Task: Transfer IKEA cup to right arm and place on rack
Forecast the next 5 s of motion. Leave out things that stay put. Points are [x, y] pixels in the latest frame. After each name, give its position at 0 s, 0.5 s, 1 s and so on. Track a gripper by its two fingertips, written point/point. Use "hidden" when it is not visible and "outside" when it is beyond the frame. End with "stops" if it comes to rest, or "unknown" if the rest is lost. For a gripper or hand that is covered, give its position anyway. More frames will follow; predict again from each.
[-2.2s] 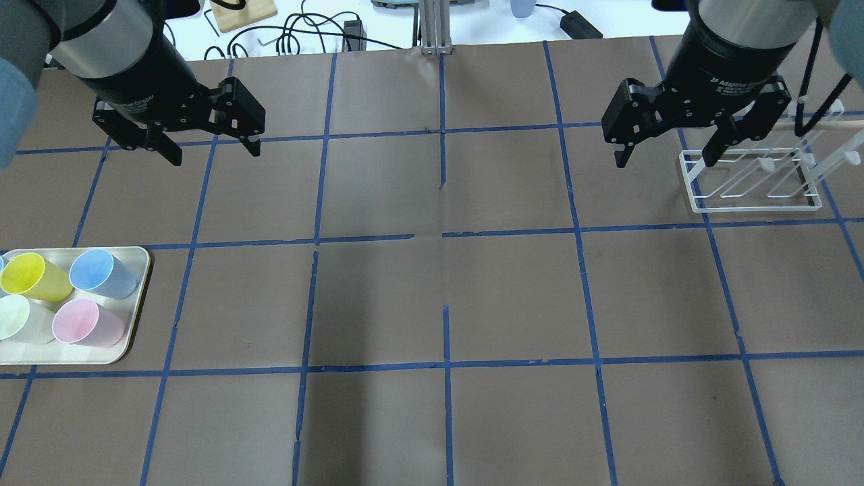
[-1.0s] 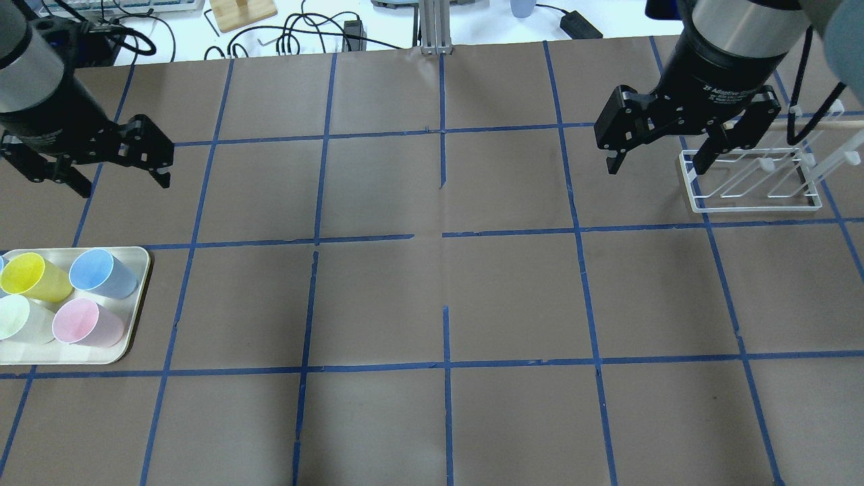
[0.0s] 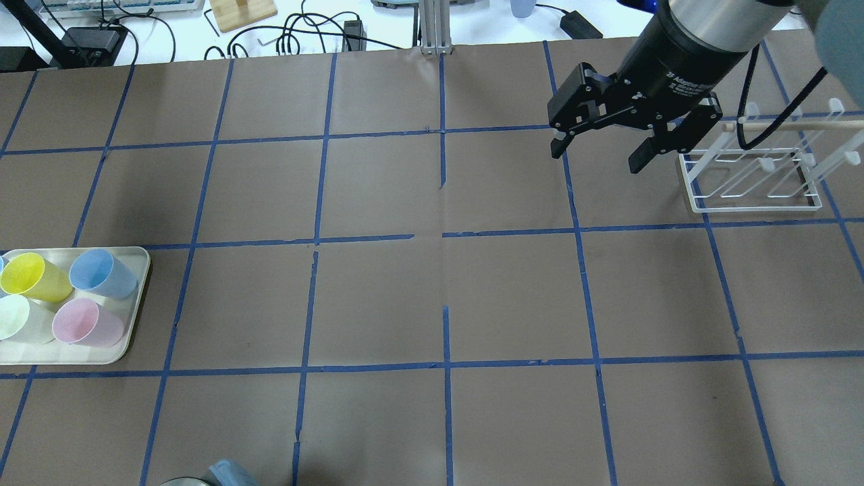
white cup: hidden hidden hidden hidden hidden hidden hidden hidden hidden [48, 175] [142, 123]
robot's left gripper: outside outside outside outside outside outside outside outside outside [35, 170]/[34, 170] [155, 126]/[154, 126]
robot's right gripper: [561, 154]/[632, 167] [520, 132]/[584, 159] [489, 99]/[542, 142] [476, 46]/[516, 107] [477, 30]/[509, 97] [446, 56]/[474, 120] [425, 56]/[451, 119] [425, 56]/[450, 119] [424, 36]/[436, 107] [419, 57]/[427, 125] [402, 71]/[410, 141]

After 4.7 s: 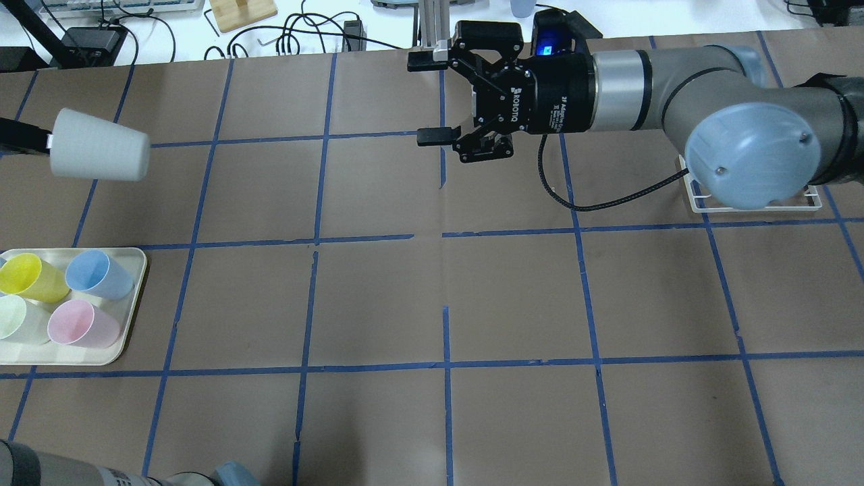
white cup: [99, 146] [177, 105] [277, 97] [311, 108] [319, 107] [338, 108] [351, 109] [354, 109] [354, 108] [356, 105] [374, 92]
robot's left gripper: [97, 148]/[96, 148] [187, 103]/[186, 102] [280, 92]/[280, 91] [306, 123]/[305, 122] [313, 125]/[312, 123] [329, 126]/[329, 125] [346, 127]/[345, 126] [347, 129]/[347, 128] [348, 140]/[336, 112] [319, 137]/[293, 85] [280, 129]/[244, 71]
robot's right gripper: [408, 67]/[417, 135] [401, 73]/[409, 143] [389, 73]/[395, 145] [386, 72]/[392, 144] [370, 82]/[378, 153] [366, 78]/[374, 151] [365, 75]/[372, 146] [359, 86]/[365, 139] [360, 86]/[366, 139] [363, 82]/[368, 136] [373, 75]/[377, 130]

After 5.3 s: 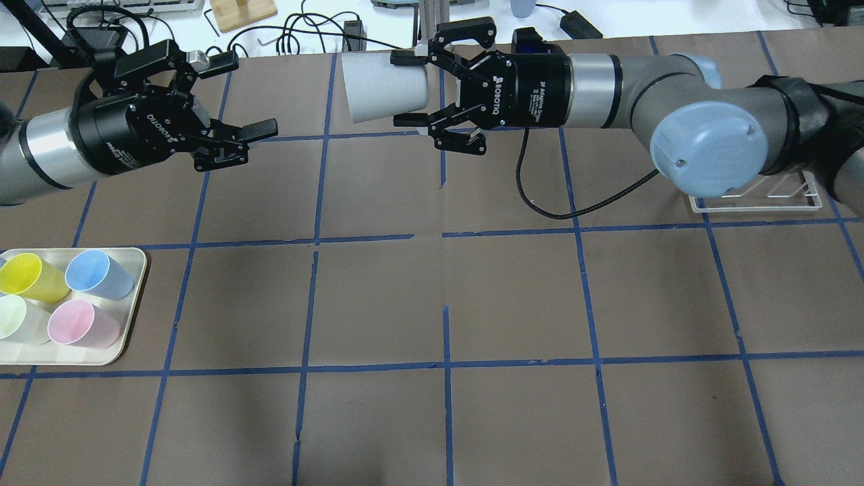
white cup: [385, 85] [445, 112] [514, 150] [605, 148] [696, 147] [764, 144] [774, 144] [780, 145] [779, 150] [777, 155] [771, 160]
robot's left gripper: [277, 122]/[240, 60] [270, 103]/[232, 38] [281, 101]/[246, 41] [282, 151]/[256, 132] [259, 198]/[258, 189] [278, 213]/[310, 201] [287, 220]/[342, 205] [275, 172]/[340, 157] [259, 164]/[328, 150] [237, 160]/[307, 148] [214, 156]/[285, 147]
robot's right gripper: [392, 63]/[394, 118] [441, 86]/[451, 135] [518, 135]/[544, 168] [583, 152]/[621, 170] [675, 150]/[723, 150] [761, 136]/[810, 137] [764, 130]/[809, 130] [769, 138]/[812, 139] [767, 144]/[809, 145] [765, 147]/[806, 148] [759, 154]/[799, 156]

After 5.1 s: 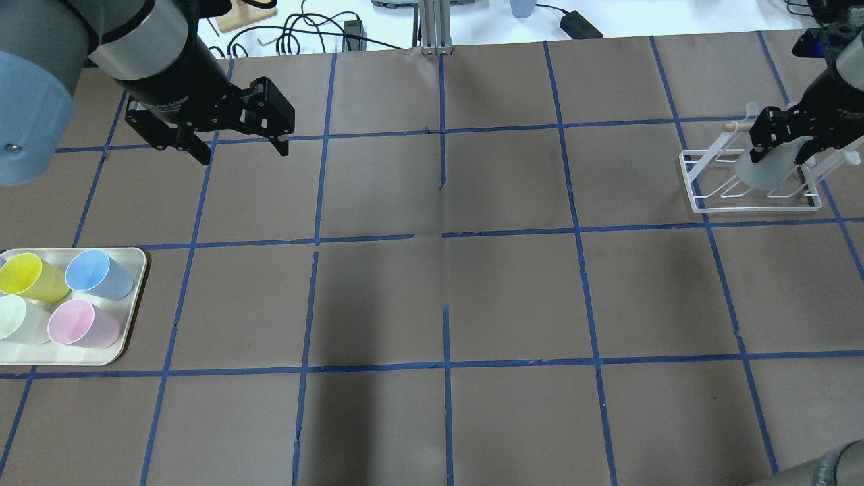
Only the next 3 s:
white cup: [769, 162] [766, 168] [759, 173] [755, 175] [756, 175] [754, 177] hidden
robot's right gripper: [757, 156]/[797, 157] [749, 164]/[788, 165] [744, 163]/[795, 165] [748, 160]/[804, 163] [759, 160]/[827, 164] [699, 180]/[779, 189] [617, 199]/[696, 208]

